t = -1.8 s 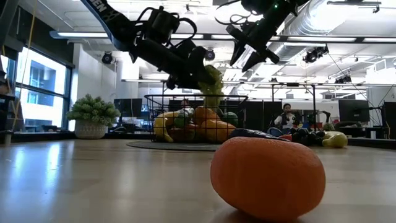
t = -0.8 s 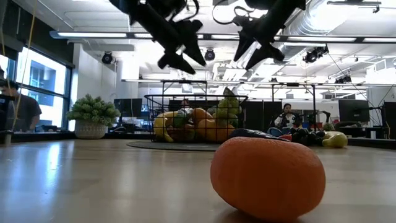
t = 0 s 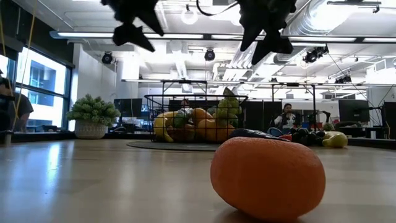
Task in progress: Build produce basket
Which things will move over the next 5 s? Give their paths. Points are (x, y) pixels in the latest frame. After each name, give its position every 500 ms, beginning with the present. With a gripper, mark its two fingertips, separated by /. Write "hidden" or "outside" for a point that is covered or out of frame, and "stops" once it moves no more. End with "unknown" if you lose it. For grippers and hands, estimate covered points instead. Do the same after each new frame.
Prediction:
purple eggplant: (258, 138) (258, 138) (259, 138) (259, 138) (247, 126) (216, 98) (198, 79) (190, 64) (188, 79) (187, 97) (184, 110)
robot's left gripper: (156, 51)/(164, 38) (141, 51)/(148, 37) (141, 50)/(148, 37) (141, 51)/(149, 37) (141, 51)/(148, 38) (138, 42)/(145, 31) (135, 43)/(143, 34) (135, 43)/(143, 37) (130, 42)/(139, 40) stops
robot's right gripper: (243, 52)/(252, 63) (252, 69)/(264, 80) (246, 96)/(260, 104) (248, 129)/(262, 133) (255, 145)/(266, 147) (225, 118)/(232, 121) (180, 66)/(185, 71) (181, 55)/(185, 58) (185, 77)/(189, 80) (185, 93)/(191, 96) (184, 94)/(194, 100)

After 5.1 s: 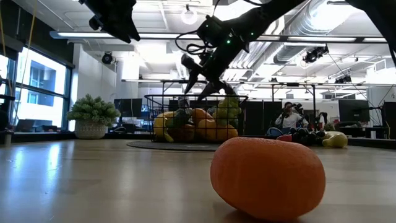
robot's left gripper: (131, 42)/(139, 41) (128, 45)/(136, 44) (127, 46)/(134, 45) (122, 54)/(128, 47) (99, 48)/(105, 33) (44, 39)/(51, 13) outside outside outside outside (4, 105)/(4, 105)
robot's right gripper: (185, 93)/(196, 100) (194, 78)/(205, 85) (198, 61)/(209, 70) (213, 64)/(226, 72) (248, 73)/(260, 76) (264, 75)/(273, 75) (268, 61)/(275, 64) (272, 62)/(276, 64) (276, 63)/(279, 64) (276, 50)/(278, 51) (278, 34)/(282, 36)

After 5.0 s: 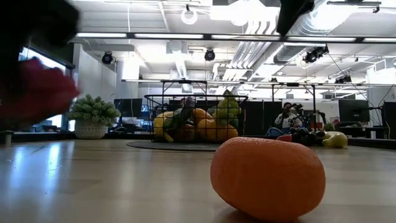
red grape bunch: (31, 94) (144, 70) (187, 61) (198, 50) (204, 71) (206, 90) (207, 95) (208, 102) (209, 108) stops
robot's left gripper: (4, 105)/(4, 105) (156, 74)/(156, 74) (194, 61)/(194, 61) (204, 44)/(204, 44) (210, 70)/(210, 70) (211, 89)/(211, 89) (210, 91)/(214, 89) (201, 96)/(208, 91) (199, 78)/(205, 72) (188, 47)/(194, 40) (183, 37)/(188, 30)
robot's right gripper: (278, 34)/(282, 36) (273, 33)/(279, 36) (266, 32)/(275, 36) (265, 32)/(276, 36) (265, 32)/(276, 37) (267, 32)/(278, 38) (272, 38)/(285, 43) (275, 38)/(290, 42) (283, 40)/(297, 43) (295, 49)/(309, 48) (306, 59)/(319, 57)

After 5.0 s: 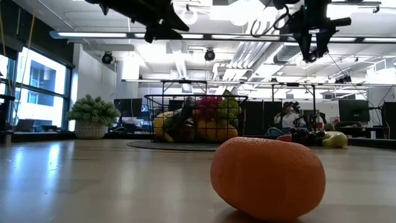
yellow banana: (334, 139) (334, 139) (334, 139) (335, 139) (339, 139) (325, 119) (306, 93) (286, 68) (271, 64) (255, 44) (259, 47)
robot's left gripper: (183, 37)/(188, 30) (182, 38)/(187, 33) (179, 39)/(186, 35) (179, 40)/(185, 36) (179, 40)/(185, 36) (177, 47)/(183, 42) (178, 47)/(184, 41) (183, 43)/(189, 30) (187, 37)/(193, 18) (187, 35)/(196, 12) (212, 41)/(222, 15)
robot's right gripper: (306, 59)/(319, 57) (311, 93)/(324, 91) (317, 118)/(332, 117) (328, 134)/(345, 132) (338, 146)/(353, 145) (342, 137)/(352, 136) (327, 109)/(336, 110) (298, 78)/(304, 80) (282, 76)/(283, 77) (264, 63)/(262, 64) (266, 62)/(262, 63)

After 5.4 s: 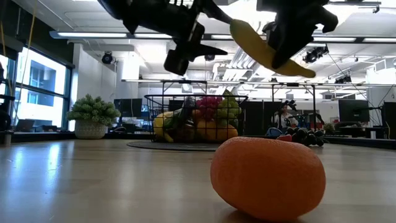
yellow banana: (267, 54) (265, 66) (257, 63) (251, 56) (251, 57) (249, 58) (238, 61) (211, 56) (186, 64) (171, 84) (168, 91)
robot's left gripper: (228, 52)/(238, 28) (233, 65)/(243, 41) (231, 68)/(240, 45) (234, 60)/(242, 38) (236, 55)/(239, 44) (235, 58)/(238, 47) (227, 62)/(230, 53) (208, 44)/(211, 37) (174, 60)/(177, 55) (159, 84)/(163, 79) (163, 92)/(167, 89)
robot's right gripper: (273, 68)/(268, 68) (272, 84)/(268, 83) (263, 72)/(259, 71) (256, 71)/(253, 70) (257, 71)/(253, 70) (262, 72)/(259, 73) (252, 48)/(255, 51) (237, 24)/(244, 29) stops

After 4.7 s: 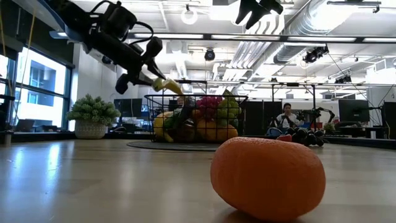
yellow banana: (168, 86) (168, 93) (167, 105) (166, 109) stops
black grape bunch: (305, 137) (305, 137) (305, 137) (305, 137) (305, 137) (305, 137) (305, 137) (305, 137) (303, 134) (302, 132) (301, 130)
robot's left gripper: (160, 85)/(164, 80) (162, 95)/(166, 91) (160, 96)/(168, 91) (157, 89)/(166, 81) (157, 56)/(163, 46) (160, 33)/(165, 26) (161, 43)/(167, 37) (162, 48)/(168, 42) stops
robot's right gripper: (237, 24)/(247, 29) (237, 24)/(247, 29) (237, 24)/(247, 29) (239, 26)/(250, 31) (259, 43)/(272, 45) (283, 82)/(297, 81) (284, 108)/(297, 107) (294, 130)/(308, 129) (298, 141)/(312, 140) (305, 141)/(306, 141) (291, 120)/(291, 120)

